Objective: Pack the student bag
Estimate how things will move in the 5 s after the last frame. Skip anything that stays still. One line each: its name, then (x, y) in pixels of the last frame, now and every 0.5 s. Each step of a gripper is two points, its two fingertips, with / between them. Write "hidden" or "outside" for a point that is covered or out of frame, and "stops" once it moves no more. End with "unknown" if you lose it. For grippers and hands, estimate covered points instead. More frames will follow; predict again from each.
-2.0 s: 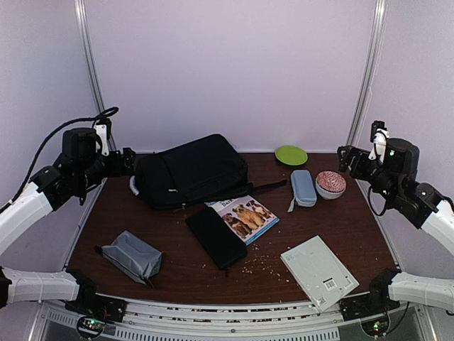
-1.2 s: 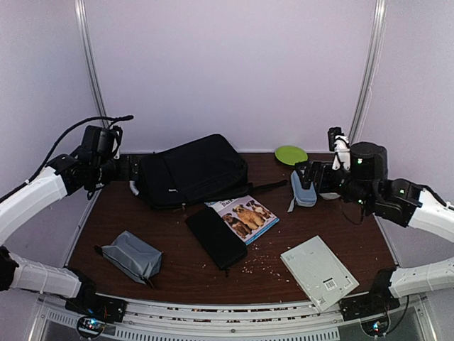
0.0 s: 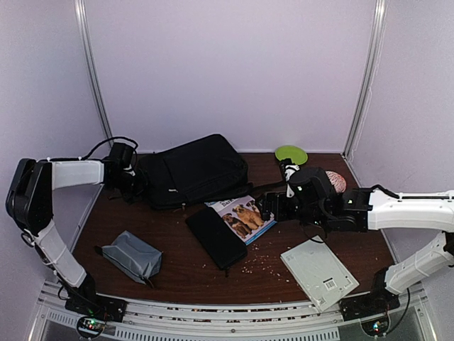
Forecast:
black backpack: (192, 174) (192, 174) (193, 171) (201, 171) (203, 173) (204, 173) (205, 174) (206, 174) (206, 174) (205, 174) (214, 176)
left gripper: (141, 178)/(144, 192) (145, 182)/(147, 190) (148, 179)/(149, 183) (160, 180)/(161, 184) (166, 185)/(167, 189) (166, 184)/(167, 188) (168, 184)/(168, 189) (170, 186)/(170, 190) (171, 187)/(171, 191) (170, 186)/(170, 190) (174, 184)/(175, 189)
right gripper: (256, 198)/(262, 220) (256, 196)/(262, 217) (256, 181)/(255, 199) (251, 174)/(246, 191) (243, 174)/(238, 188) (243, 173)/(239, 184) (242, 171)/(240, 179) (241, 173)/(240, 179) (240, 180)/(238, 185) (236, 181)/(234, 187) (241, 180)/(239, 186)

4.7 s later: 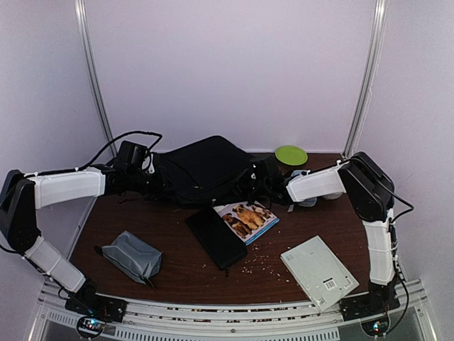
black backpack: (205, 174) (220, 177) (229, 182) (229, 188) (227, 190) (227, 191) (228, 191) (227, 184) stops
left gripper: (170, 186)/(170, 190) (177, 183)/(178, 187) (185, 184)/(184, 190) (192, 185)/(190, 202) (190, 194)/(189, 216) (189, 207)/(188, 227) (191, 206)/(190, 219) (186, 190)/(185, 198) (194, 180)/(192, 203) (219, 218)/(211, 237) (220, 219)/(213, 237)
right gripper: (235, 181)/(233, 187) (244, 179)/(244, 185) (254, 184)/(253, 190) (257, 196)/(256, 202) (254, 199)/(254, 204) (254, 202)/(254, 207) (253, 205)/(252, 210) (249, 202)/(247, 209) (248, 197)/(246, 207) (260, 199)/(256, 217) (263, 197)/(259, 216)

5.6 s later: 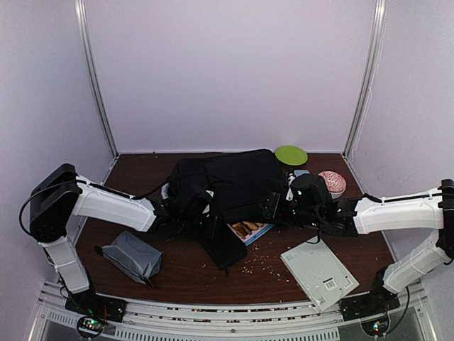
left gripper: (221, 220)/(216, 236) (222, 220)/(218, 235) (221, 221)/(218, 234) (221, 221)/(217, 234) (219, 223)/(217, 232) (217, 224)/(216, 230) (217, 223)/(215, 229) (215, 223)/(214, 228) (214, 222)/(212, 227) (214, 225)/(212, 231) (216, 227)/(213, 237)
right gripper: (267, 195)/(262, 215) (267, 196)/(262, 215) (267, 196)/(262, 215) (266, 198)/(260, 217) (261, 203)/(254, 220) (256, 207)/(248, 223) (245, 209)/(239, 223) (238, 211)/(235, 220) (237, 213)/(236, 219) (240, 215)/(238, 220) (241, 215)/(240, 220)

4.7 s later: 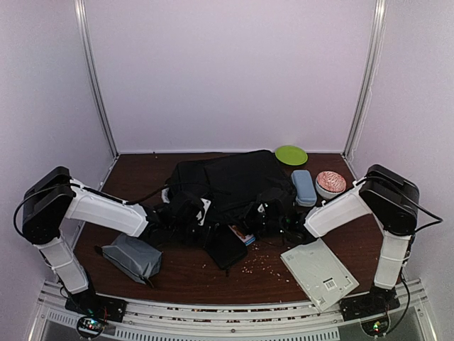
black backpack: (228, 188) (228, 188) (228, 188) (228, 188) (232, 190) (234, 193) (233, 195) (231, 196) (230, 197) (230, 197) (226, 194)
left gripper: (215, 227)/(212, 234) (217, 227)/(213, 239) (221, 225)/(216, 238) (221, 225)/(217, 236) (207, 226)/(206, 232) (193, 222)/(192, 229) (179, 217)/(178, 225) (170, 212)/(169, 226) (166, 202)/(165, 220) (172, 172)/(172, 190) (173, 181)/(172, 186)
right gripper: (241, 215)/(240, 220) (241, 215)/(240, 220) (241, 215)/(240, 220) (242, 215)/(241, 220) (249, 217)/(248, 222) (254, 219)/(253, 224) (257, 221)/(256, 226) (259, 214)/(256, 227) (262, 207)/(258, 225) (268, 203)/(263, 218) (265, 201)/(264, 206)

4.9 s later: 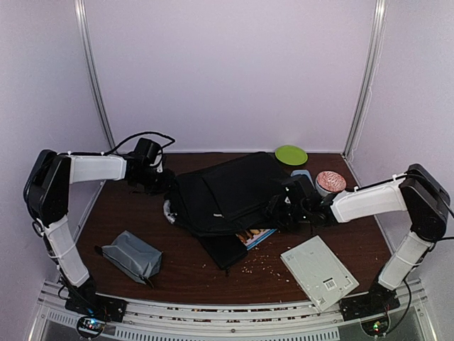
black backpack: (228, 195) (213, 190) (201, 190) (208, 197) (209, 197) (207, 198) (206, 198) (206, 198) (210, 190) stops
left gripper: (175, 180)/(175, 186) (162, 181)/(161, 187) (162, 192)/(162, 198) (177, 199)/(178, 207) (174, 190)/(175, 212) (169, 212)/(170, 232) (168, 217)/(168, 234) (166, 221)/(167, 228) (179, 180)/(179, 186) (183, 189)/(183, 211) (195, 202)/(193, 225)
right gripper: (267, 205)/(266, 211) (255, 180)/(254, 186) (241, 168)/(241, 174) (252, 163)/(254, 171) (253, 181)/(253, 200) (242, 199)/(240, 219) (236, 209)/(234, 226) (238, 221)/(237, 228) (248, 195)/(247, 201) (247, 196)/(246, 202) (246, 199)/(245, 204)

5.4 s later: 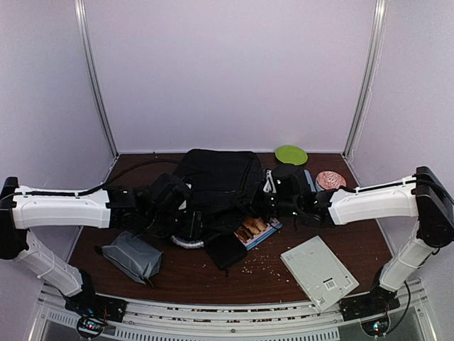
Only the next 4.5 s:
black backpack: (211, 194) (211, 194) (211, 194) (211, 195) (211, 195) (211, 195) (211, 195) (214, 195) (218, 195) (220, 196)
left gripper: (204, 213)/(201, 237) (207, 220)/(203, 237) (197, 223)/(193, 237) (196, 224)/(191, 242) (205, 228)/(199, 245) (206, 228)/(201, 242) (202, 229)/(199, 239) (193, 228)/(190, 238) (182, 225)/(180, 239) (173, 219)/(171, 237)
right gripper: (245, 201)/(244, 207) (245, 201)/(244, 207) (245, 202)/(245, 208) (246, 203)/(245, 209) (246, 203)/(245, 209) (246, 203)/(245, 209) (248, 204)/(247, 209) (253, 205)/(252, 210) (259, 206)/(258, 211) (267, 202)/(264, 217)

